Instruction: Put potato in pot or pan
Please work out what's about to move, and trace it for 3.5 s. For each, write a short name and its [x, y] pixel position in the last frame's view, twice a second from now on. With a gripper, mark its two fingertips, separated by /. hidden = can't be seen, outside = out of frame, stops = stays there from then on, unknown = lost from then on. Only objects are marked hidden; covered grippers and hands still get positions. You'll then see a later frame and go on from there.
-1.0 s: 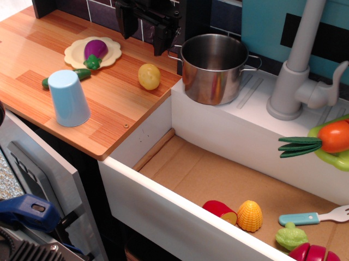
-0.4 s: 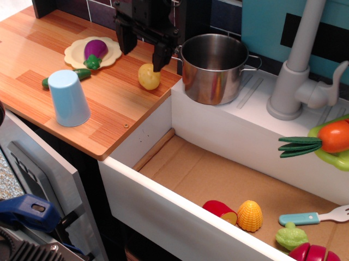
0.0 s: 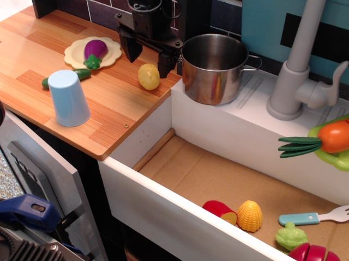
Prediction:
yellow potato: [149, 77] [149, 77] [149, 77] [149, 77] [149, 77] [142, 65] [134, 48] [172, 13]
black robot gripper: [132, 61]/[163, 78] [131, 62]/[161, 77] [129, 69]/[158, 83] [132, 75]/[159, 87] [135, 81]/[161, 92] [131, 72]/[152, 82] [120, 52]/[143, 65] [160, 16]/[184, 33]

